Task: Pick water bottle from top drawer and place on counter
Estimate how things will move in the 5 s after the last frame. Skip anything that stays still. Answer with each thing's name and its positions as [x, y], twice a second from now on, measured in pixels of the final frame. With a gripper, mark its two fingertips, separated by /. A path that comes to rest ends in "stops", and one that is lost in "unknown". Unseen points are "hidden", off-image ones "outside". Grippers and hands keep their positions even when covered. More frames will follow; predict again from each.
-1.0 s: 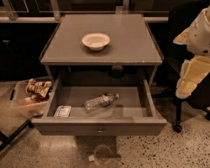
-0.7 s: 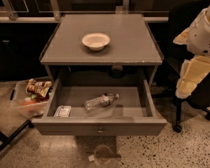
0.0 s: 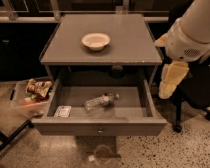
clear plastic water bottle: [101, 101] [101, 101] [101, 101] [101, 101] [101, 101] [101, 101] [101, 101] [101, 101] [101, 101] [99, 99] [97, 97]
robot gripper with yellow fingers: [155, 44]/[163, 98] [124, 50]/[142, 100] [109, 55]/[134, 101] [100, 63]/[129, 101] [88, 79]/[121, 101] [82, 87]/[116, 101] [81, 87]/[115, 102] [80, 89]/[111, 103] [78, 92]/[107, 107] [79, 94]/[103, 107] [79, 97]/[98, 107]

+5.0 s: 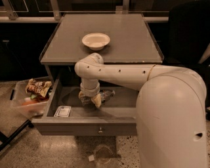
clear plastic water bottle: [97, 97] [97, 97] [99, 97] [103, 99] [106, 93] [110, 83] [113, 69] [120, 54] [129, 42] [132, 41] [133, 43]
robot gripper with yellow fingers: [79, 97]/[98, 107] [81, 97]/[97, 106] [84, 97]/[99, 106] [90, 98]/[104, 107] [96, 91]/[109, 100] [101, 80]/[114, 89] [104, 66]/[117, 75] [108, 52]/[123, 62] [114, 40]/[129, 52] [118, 39]/[131, 51] [120, 40]/[132, 53]

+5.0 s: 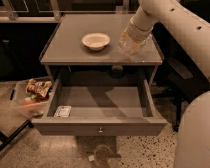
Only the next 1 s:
clear plastic water bottle: [133, 43] [132, 47] [129, 51]
robot gripper with yellow fingers: [120, 40]/[132, 53] [118, 40]/[133, 56] [114, 35]/[138, 60]

